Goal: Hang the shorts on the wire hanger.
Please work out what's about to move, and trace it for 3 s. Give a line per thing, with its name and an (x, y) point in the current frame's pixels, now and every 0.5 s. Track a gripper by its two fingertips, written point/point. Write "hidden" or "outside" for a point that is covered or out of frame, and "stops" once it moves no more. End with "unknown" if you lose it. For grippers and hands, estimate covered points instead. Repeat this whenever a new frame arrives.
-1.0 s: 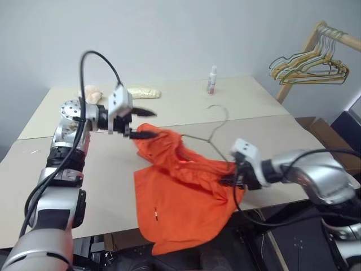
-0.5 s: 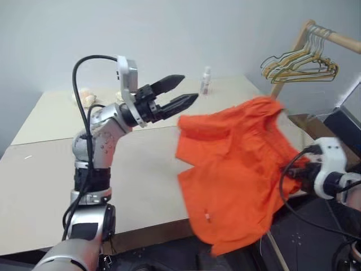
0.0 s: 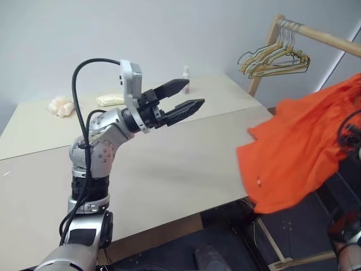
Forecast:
orange shorts: (302, 147) (309, 158) (310, 163) (310, 168) (309, 180) (312, 201) (319, 211)
left gripper: (190, 81)/(205, 100) (191, 85)/(206, 104) (187, 88)/(202, 108) (183, 92)/(198, 112) (166, 112)/(181, 131) (150, 138)/(165, 158) (148, 142)/(163, 161)
right gripper: (342, 137)/(340, 141) outside outside outside outside (243, 121)/(225, 139) (238, 127)/(223, 146)

